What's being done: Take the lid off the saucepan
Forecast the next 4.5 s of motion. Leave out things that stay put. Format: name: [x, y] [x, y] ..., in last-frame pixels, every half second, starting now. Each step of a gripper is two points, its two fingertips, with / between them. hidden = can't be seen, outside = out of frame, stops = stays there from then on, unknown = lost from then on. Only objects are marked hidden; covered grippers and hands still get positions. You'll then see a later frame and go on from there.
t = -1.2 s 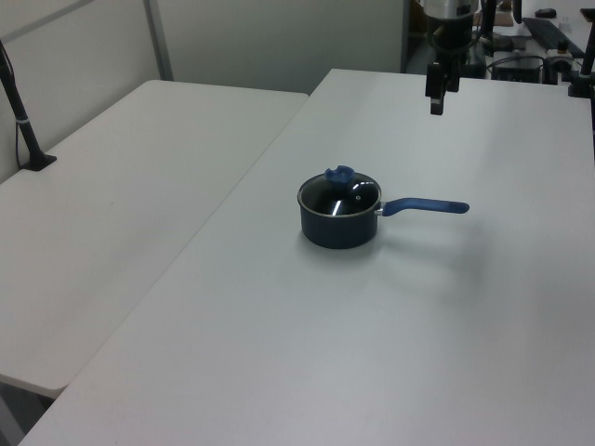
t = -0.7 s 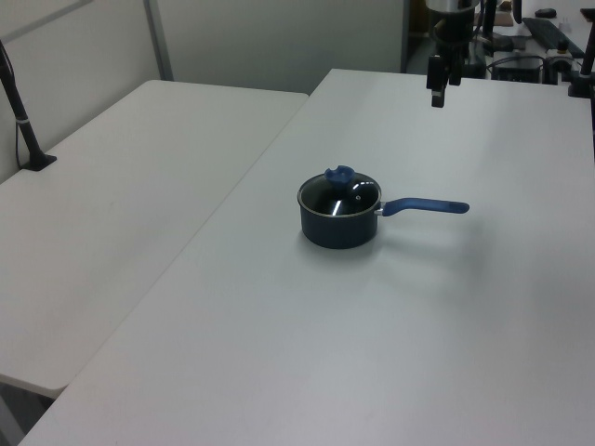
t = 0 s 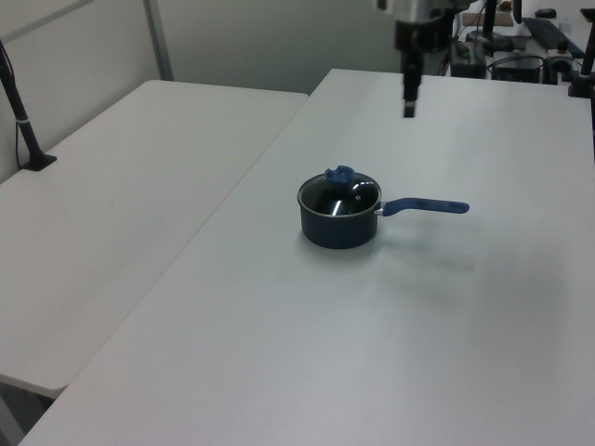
glass lid with blue knob: [339, 192] [339, 192] [339, 192] [339, 193] [339, 191] [344, 171] [387, 151] [403, 164] [400, 175] [400, 175]
robot gripper: [408, 117]/[411, 98] [368, 151]/[364, 130] [357, 178]/[345, 156] [351, 186]/[337, 167] [347, 183]/[336, 171] [350, 164]/[342, 152] [388, 146]/[387, 135] [404, 160]/[406, 149] [403, 152]/[410, 138] [404, 125]/[418, 105]

